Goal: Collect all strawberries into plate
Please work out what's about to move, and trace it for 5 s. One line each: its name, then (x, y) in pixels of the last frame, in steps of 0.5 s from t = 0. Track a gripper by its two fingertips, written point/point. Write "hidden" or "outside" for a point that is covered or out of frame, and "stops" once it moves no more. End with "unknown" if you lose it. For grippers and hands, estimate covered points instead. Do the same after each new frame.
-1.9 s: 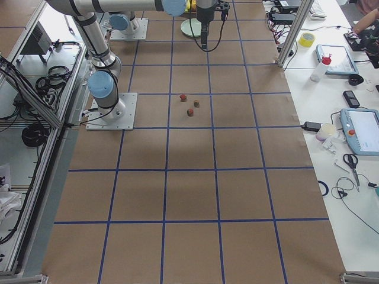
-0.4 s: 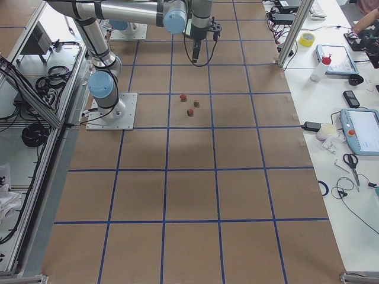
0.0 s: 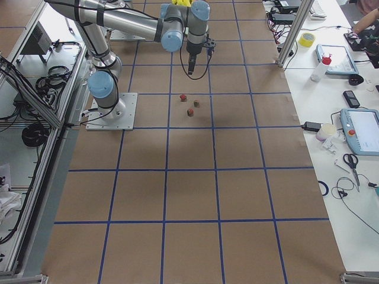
red strawberry: (183, 98) (183, 98) (183, 98) (184, 96) (186, 93) (188, 90) (191, 79) (193, 58) (196, 57) (197, 57) hidden
robot's right gripper: (191, 63)/(190, 74) (187, 79)/(186, 90) (184, 90)/(182, 101) (181, 95)/(180, 102) (182, 97)/(181, 101) (185, 94)/(185, 98) (188, 77)/(187, 81) (191, 56)/(190, 59) (192, 52)/(191, 55) (192, 48)/(191, 58) (201, 53)/(200, 64)

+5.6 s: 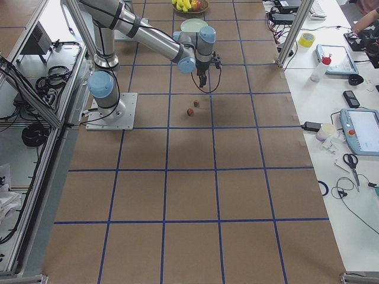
dark red-green strawberry: (196, 104) (196, 104) (196, 104) (196, 104) (196, 104) (196, 95) (196, 85) (194, 77) (192, 69) (189, 62) (190, 53)
robot's left gripper: outside outside outside/(207, 6) (207, 16)/(209, 23) (205, 32)/(208, 40) (202, 44)/(205, 52) (199, 51)/(200, 59) (196, 56)/(196, 60) (197, 51)/(198, 54) (201, 32)/(201, 35) (197, 27)/(196, 29)
robot's right gripper: (199, 76)/(201, 87) (194, 87)/(198, 98) (192, 92)/(198, 103) (194, 96)/(199, 106) (194, 102)/(197, 107) (196, 99)/(198, 103) (196, 84)/(196, 88) (194, 77)/(193, 81) (193, 74)/(192, 78) (190, 62)/(189, 66) (191, 52)/(189, 55)

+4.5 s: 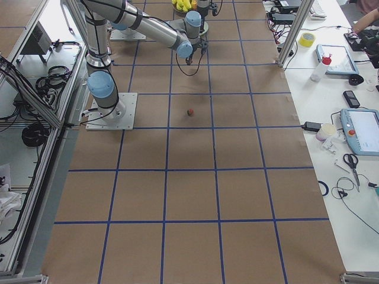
dark red-green strawberry: (189, 62) (190, 53) (190, 52) hidden hidden hidden hidden (193, 52) (195, 50) hidden hidden
red strawberry: (190, 112) (190, 112) (190, 112) (190, 112) (190, 112) (190, 112) (190, 112) (191, 111) (192, 107) (192, 86) (191, 66)
robot's left gripper: (201, 31)/(201, 34) (197, 27)/(196, 29) (197, 24)/(197, 29) (202, 19)/(202, 26) (201, 27)/(203, 34) (195, 42)/(201, 50) (191, 50)/(197, 58) (192, 54)/(195, 58) (194, 51)/(196, 53) (202, 31)/(202, 34) (202, 20)/(201, 22)
robot's right gripper: (190, 61)/(189, 65) (191, 51)/(189, 55) (191, 52)/(189, 56) (197, 51)/(194, 61) (194, 70)/(193, 80) (190, 94)/(191, 105) (187, 105)/(189, 116) (188, 109)/(188, 114) (191, 106)/(191, 110) (193, 83)/(192, 87) (191, 60)/(189, 63)

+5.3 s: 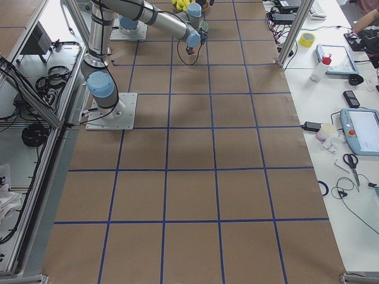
red strawberry: (191, 51) (191, 54) (191, 54) (191, 54) (191, 54) (191, 54) (191, 54) hidden hidden hidden (187, 31)
robot's left gripper: (199, 21)/(198, 24) (200, 17)/(199, 22) (204, 12)/(203, 19) (202, 23)/(202, 30) (196, 40)/(197, 48) (192, 50)/(194, 57) (191, 53)/(192, 57) (194, 50)/(194, 53) (201, 30)/(201, 32) (200, 19)/(200, 22) (197, 23)/(196, 27)
robot's right gripper: (191, 51)/(189, 55) (192, 49)/(189, 55) (200, 45)/(197, 55) (201, 43)/(200, 54) (200, 30)/(201, 40) (205, 22)/(207, 33) (210, 24)/(211, 36) (207, 24)/(207, 36) (205, 24)/(204, 36) stops

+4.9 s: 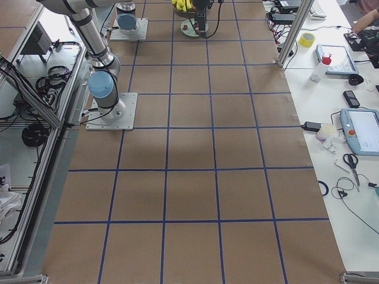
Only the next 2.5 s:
robot's left gripper: (197, 23)/(196, 26) (200, 15)/(198, 21) outside outside outside outside

